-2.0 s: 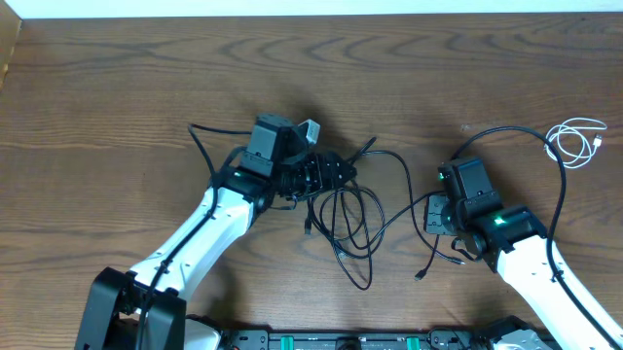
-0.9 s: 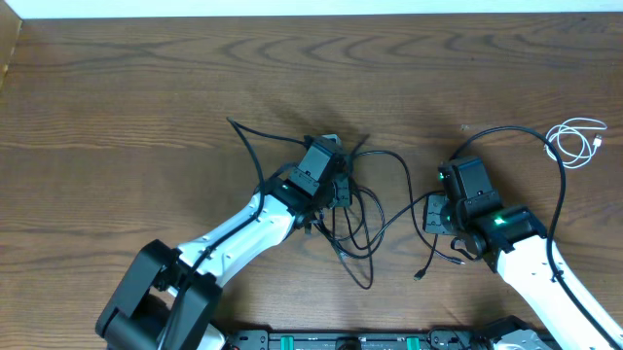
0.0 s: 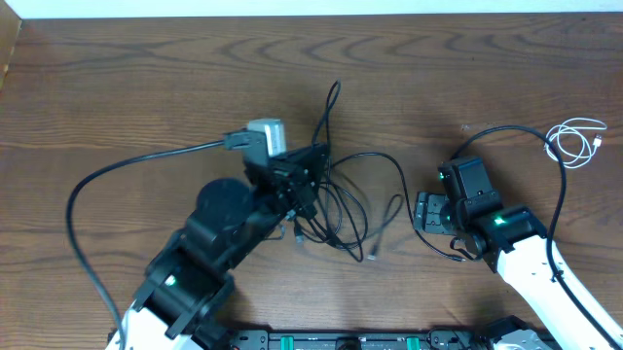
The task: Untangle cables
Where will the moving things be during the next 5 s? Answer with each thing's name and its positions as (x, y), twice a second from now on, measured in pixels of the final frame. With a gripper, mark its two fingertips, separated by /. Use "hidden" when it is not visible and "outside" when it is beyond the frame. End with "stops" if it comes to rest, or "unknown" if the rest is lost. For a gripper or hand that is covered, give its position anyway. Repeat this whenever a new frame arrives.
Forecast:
long black cable: (356, 189) (346, 189) (340, 188) (329, 185) (328, 185) (328, 185) (329, 187) (329, 197) (328, 188) (324, 186) (321, 184)
short black cable: (348, 220) (331, 226) (328, 226) (325, 226) (324, 225) (325, 223) stops
robot's left gripper: (321, 146)/(323, 146) (309, 137)/(310, 137) (293, 127)/(295, 127) (269, 121)/(269, 120) (264, 121)/(265, 120) (274, 125)/(274, 124) (279, 132)/(279, 131) (278, 166)/(279, 165) (271, 127)/(271, 126) (262, 119)/(262, 118) (263, 118)/(263, 117)
robot's right gripper: (416, 207)/(457, 212) (413, 206)/(460, 212) (361, 233)/(387, 213) (346, 267)/(356, 229) (339, 284)/(346, 240) (328, 266)/(335, 226) (328, 229)/(328, 229) (350, 201)/(351, 199) (359, 252)/(381, 217) (344, 260)/(363, 216) (324, 251)/(337, 210)

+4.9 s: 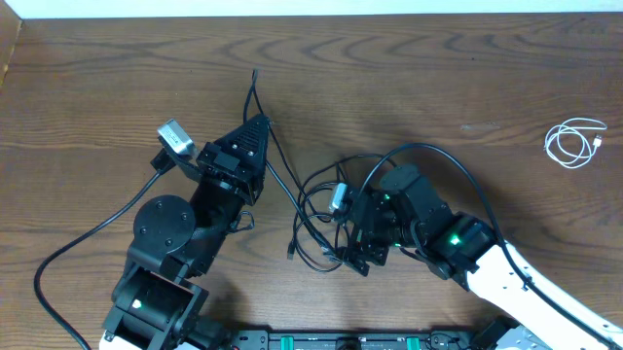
long black cable: (321, 185) (320, 181) (317, 192) (340, 199) (358, 210) (360, 210) (366, 213) (376, 220) stops
short black cable: (326, 221) (326, 218) (326, 224) (367, 234) (399, 245) (392, 249) (385, 253) stops
robot's left gripper: (262, 118)/(262, 117) (265, 119)/(265, 118) (268, 139)/(268, 138) (267, 182)/(268, 181) (269, 210)/(271, 209) (279, 231)/(287, 227) (283, 239)/(304, 233) (315, 231)/(344, 230) (354, 229)/(383, 229) (369, 231)/(398, 229) (375, 227)/(404, 225)
robot's right gripper: (326, 254)/(341, 207) (328, 226)/(328, 226) (344, 196)/(344, 196) (414, 189)/(414, 189) (431, 154)/(431, 154) (414, 140)/(414, 140) (423, 151)/(423, 151) (427, 167)/(427, 167) (424, 178)/(424, 178) stops

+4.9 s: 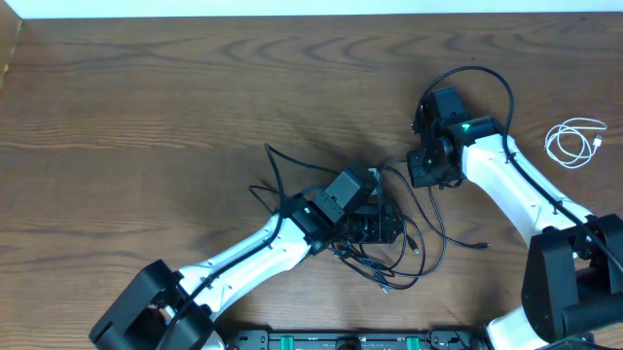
long black cable: (374, 224) (374, 224) (373, 221) (366, 216) (356, 209) (355, 213) (348, 214) (338, 214) (331, 211) (333, 208) (337, 205)
short black cable: (386, 250) (385, 249) (373, 241) (346, 230) (311, 218) (311, 220) (305, 219) (304, 218) (304, 218) (323, 215) (347, 212)
robot's left gripper: (373, 229)/(402, 226) (382, 226)/(410, 226) (387, 229)/(389, 229) (339, 159)/(340, 159) (246, 163)/(247, 162) (248, 181)/(250, 180) (228, 173)/(229, 172) (204, 176)/(206, 175) stops
robot's right gripper: (423, 174)/(423, 174) (423, 174)/(423, 174) (427, 173)/(427, 173) (429, 173)/(429, 173) (429, 173)/(432, 173) (400, 178)/(428, 173) (360, 209)/(373, 200) (324, 237)/(333, 219) (304, 249)/(311, 236) (299, 221)/(299, 221) (347, 168)/(347, 168)

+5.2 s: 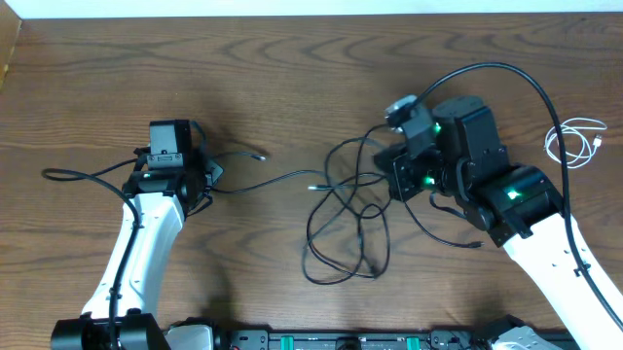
long black cable: (339, 204) (348, 200) (349, 201) (348, 178) (347, 156) (347, 156) (346, 156) (341, 157) (337, 157) (335, 167) (344, 164)
short black cable: (356, 211) (382, 202) (387, 207) (386, 186) (385, 165) (381, 170) (381, 169) (381, 165) (381, 161) (394, 162) (431, 150)
robot's right gripper: (378, 159)/(378, 159) (423, 159)/(423, 159) (413, 163)/(416, 162) (413, 112)/(413, 112) (377, 133)/(387, 120) (357, 163)/(387, 139) (357, 140)/(390, 128) (364, 129)/(364, 129) (358, 105)/(358, 105) (423, 81)/(423, 81) (524, 106)/(524, 106)

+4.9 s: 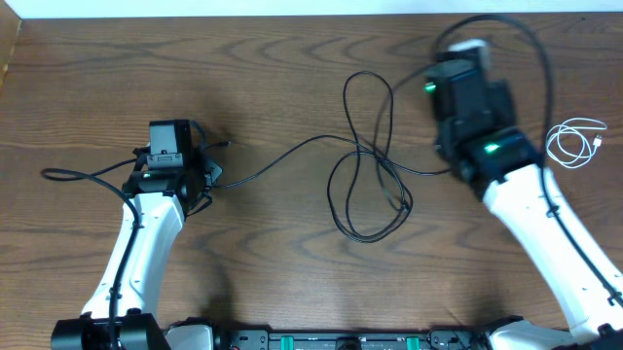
long black cable: (340, 163) (360, 168) (359, 178) (368, 182) (368, 182) (368, 182) (368, 182) (367, 181) (361, 179) (356, 177) (353, 176)
short black cable: (414, 148) (498, 158) (504, 178) (499, 184) (485, 182) (471, 182) (471, 182) (471, 182) (472, 184) (472, 187) (468, 191)
robot's left gripper: (200, 177)/(201, 176) (197, 179)/(198, 178) (168, 197)/(168, 196) (178, 192)/(204, 158) (257, 168)/(291, 154) (333, 181)/(362, 181) (346, 196)/(374, 201) (325, 193)/(328, 193) (244, 183)/(245, 183) (264, 179)/(285, 170) (330, 196)/(352, 193)
robot's right gripper: (497, 92)/(497, 92) (596, 154)/(596, 154) (598, 197)/(598, 197) (563, 199)/(563, 199) (535, 192)/(535, 192) (512, 186)/(512, 186) (512, 186)/(512, 186) (512, 186)/(512, 186) (516, 187)/(516, 187) (517, 187)/(517, 187) (514, 189)/(559, 217)

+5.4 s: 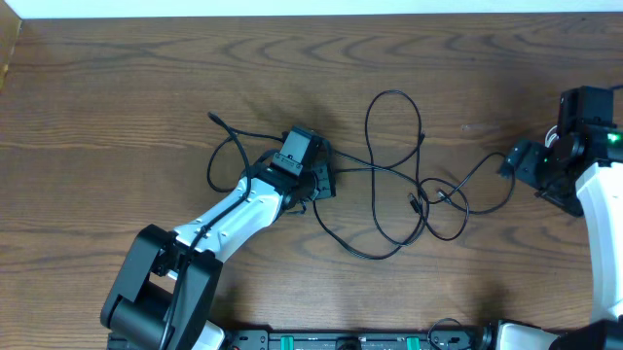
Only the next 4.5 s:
long black cable: (353, 176) (353, 176) (353, 176) (353, 177) (353, 182) (350, 190) (346, 198) (347, 201) stops
short black cable: (462, 196) (460, 198) (457, 200) (456, 201) (447, 195) (434, 180) (436, 152) (458, 138) (477, 142) (475, 176)
robot's left gripper: (310, 185)/(332, 180) (309, 185)/(331, 181) (309, 186)/(331, 181) (309, 186)/(331, 181) (310, 184)/(337, 183) (341, 185)/(366, 195) (349, 199)/(376, 196) (331, 201)/(360, 190) (313, 206)/(343, 194) (308, 199)/(338, 187)
robot's right gripper: (507, 170)/(556, 198) (440, 180)/(456, 187) (441, 193)/(456, 201) (448, 196)/(448, 196) (430, 190)/(430, 190) (418, 169)/(418, 169) (410, 150)/(410, 150) (433, 127)/(433, 127) (539, 60)/(539, 60) (521, 128)/(521, 128)

